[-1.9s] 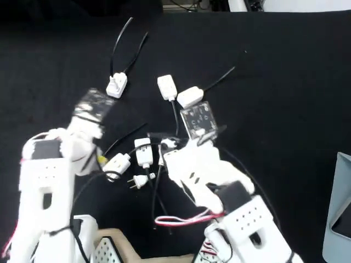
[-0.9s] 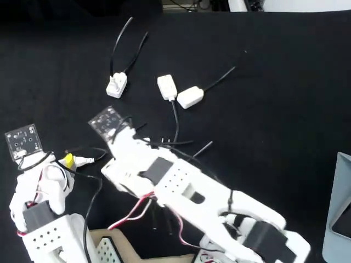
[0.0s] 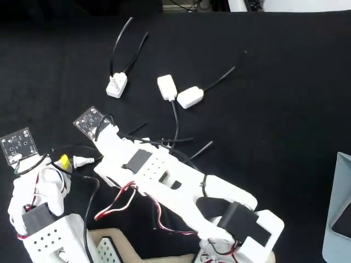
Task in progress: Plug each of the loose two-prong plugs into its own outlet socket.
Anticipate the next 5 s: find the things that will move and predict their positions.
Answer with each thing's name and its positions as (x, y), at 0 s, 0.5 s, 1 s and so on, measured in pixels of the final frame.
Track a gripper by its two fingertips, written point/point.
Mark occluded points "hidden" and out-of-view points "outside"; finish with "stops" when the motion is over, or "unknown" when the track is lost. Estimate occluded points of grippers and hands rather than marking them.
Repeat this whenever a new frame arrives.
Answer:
white outlet socket: hidden hidden hidden hidden hidden hidden (121, 159) (123, 158) (126, 157) (128, 153) (130, 144)
white two-prong plug: hidden hidden hidden hidden hidden hidden hidden hidden hidden (126, 155) (127, 147)
left gripper: (65, 157)/(58, 162) (65, 157)/(58, 162) (65, 157)/(58, 162) (65, 157)/(58, 162) (65, 157)/(58, 162) (67, 157)/(58, 162) (75, 158)/(66, 162) (96, 164)/(87, 165) (118, 169)/(108, 167) (131, 170)/(121, 166) (134, 161)/(124, 157)
right gripper: (119, 160)/(112, 169) (126, 156)/(119, 165) (128, 154)/(122, 163) (128, 154)/(121, 163) (128, 154)/(121, 163) (127, 155)/(118, 166) (131, 150)/(120, 164) (152, 145)/(139, 156) (172, 139)/(159, 148) (185, 136)/(171, 144) (185, 137)/(171, 145)

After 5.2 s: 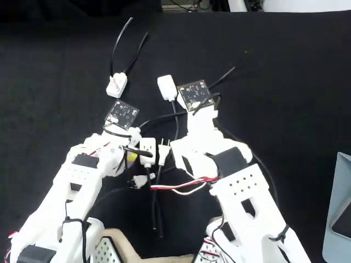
white outlet socket: (131, 140) (133, 138) (131, 135) (131, 135) (131, 135) (131, 135) (131, 135) (130, 134) (129, 134) (128, 131) (115, 125)
white two-prong plug: (128, 144) (130, 141) (127, 138) (127, 138) (128, 138) (129, 138) (129, 139) (127, 141) (127, 143) (131, 145) (125, 132)
left gripper: (135, 157)/(126, 154) (134, 157)/(126, 153) (123, 138)/(111, 138) (124, 131)/(105, 133) (133, 127)/(112, 127) (138, 131)/(118, 128) (142, 134)/(121, 128) (139, 131)/(120, 124) (139, 136)/(119, 127) (137, 133)/(120, 125) (124, 125)/(107, 119)

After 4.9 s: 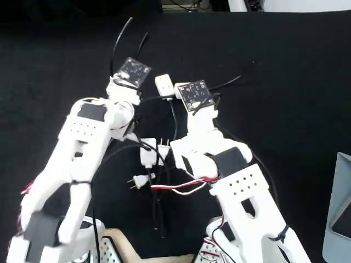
white outlet socket: (122, 127) (94, 116) (71, 101) (69, 88) (78, 82) (78, 84) (78, 84) (78, 84) (78, 84) (78, 84) hidden
white two-prong plug: (131, 136) (107, 120) (84, 103) (80, 91) (90, 86) (92, 93) (92, 93) (92, 93) (92, 93) (92, 93) hidden
white outlet socket: (165, 87) (165, 87) (165, 87) (165, 87) (165, 87) (165, 87) (165, 87) (165, 87) (165, 88) (162, 90) (145, 94)
white two-prong plug: (163, 152) (163, 152) (163, 152) (163, 152) (163, 152) (163, 152) (163, 152) (163, 152) (159, 152) (156, 153) (155, 153)
white socket with inserted plug: (116, 85) (113, 84) (105, 81) (101, 80) (101, 80) (101, 80) (101, 80) (101, 80) (101, 80) (101, 80) hidden
left gripper: (132, 128)/(115, 121) (102, 115)/(86, 112) (78, 99)/(63, 99) (76, 85)/(61, 87) (87, 73)/(70, 77) (103, 67)/(81, 75) (135, 74)/(115, 80) (168, 80)/(148, 85) (175, 87)/(157, 87) (173, 89)/(156, 87) (156, 93)/(138, 89)
right gripper: (185, 138)/(172, 145) (185, 138)/(172, 145) (185, 138)/(172, 145) (185, 138)/(172, 146) (185, 139)/(172, 146) (192, 138)/(177, 144) (210, 135)/(194, 138) (229, 132)/(212, 133) (234, 131)/(216, 131) stops

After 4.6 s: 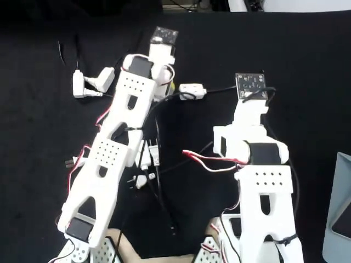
white outlet socket: (161, 90) (139, 96) (116, 101) hidden hidden hidden hidden (109, 158) stops
white two-prong plug: (155, 153) (155, 153) (155, 153) (155, 153) (155, 153) (155, 153) (154, 153) (154, 153) (153, 153) (153, 152) (180, 133)
white outlet socket: (143, 154) (142, 154) (141, 154) (141, 154) (141, 154) (141, 154) (141, 154) (141, 154) (139, 155) (135, 156) (135, 156)
left gripper: (173, 89)/(155, 87) (149, 95)/(132, 90) (126, 100)/(109, 94) (123, 133)/(107, 125) (119, 167)/(105, 157) (107, 171)/(94, 164) (94, 169)/(81, 166) (80, 166)/(68, 167) stops
right gripper: (234, 131)/(216, 131) (234, 131)/(216, 131) (234, 131)/(216, 131) (233, 131)/(215, 131) (232, 131)/(215, 131) (213, 136)/(196, 137) (189, 142)/(173, 145) (165, 148)/(150, 152) (159, 149)/(146, 153) (158, 149)/(148, 153) (186, 133)/(176, 130)

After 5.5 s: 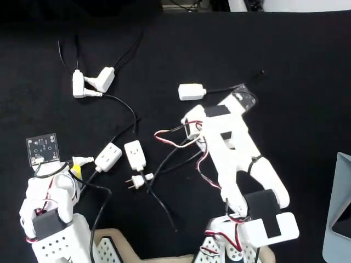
white two-prong plug: (200, 133) (201, 136) (203, 138) (205, 140) (205, 140) (205, 140) (206, 143) (209, 148) (212, 153) (216, 156) (208, 147)
white two-prong plug: (140, 181) (140, 181) (140, 181) (140, 181) (140, 181) (140, 181) (141, 180) (143, 178) (145, 177) (146, 174) (144, 170)
right gripper: (204, 138)/(196, 129) (206, 137)/(199, 134) (208, 136)/(201, 139) (209, 134)/(205, 144) (209, 133)/(210, 147) (208, 133)/(211, 147) (209, 135)/(213, 148) (213, 139)/(217, 152) (217, 144)/(220, 157) (219, 149)/(219, 162) (215, 145)/(210, 159)

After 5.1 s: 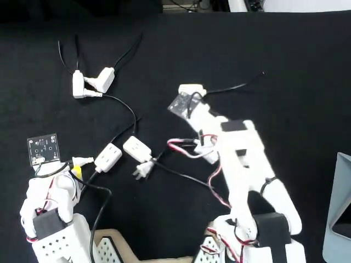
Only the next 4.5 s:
white two-prong plug: (143, 169) (140, 170) (140, 170) (140, 170) (140, 170) (141, 169) (144, 168) (146, 166) (149, 165) (149, 165)
right gripper: (214, 144)/(208, 158) (212, 148)/(206, 163) (214, 147)/(208, 161) (216, 143)/(209, 157) (211, 144)/(206, 158) (214, 147)/(209, 161) (220, 146)/(214, 160) (223, 145)/(217, 158) (226, 140)/(220, 154) (227, 140)/(221, 154)

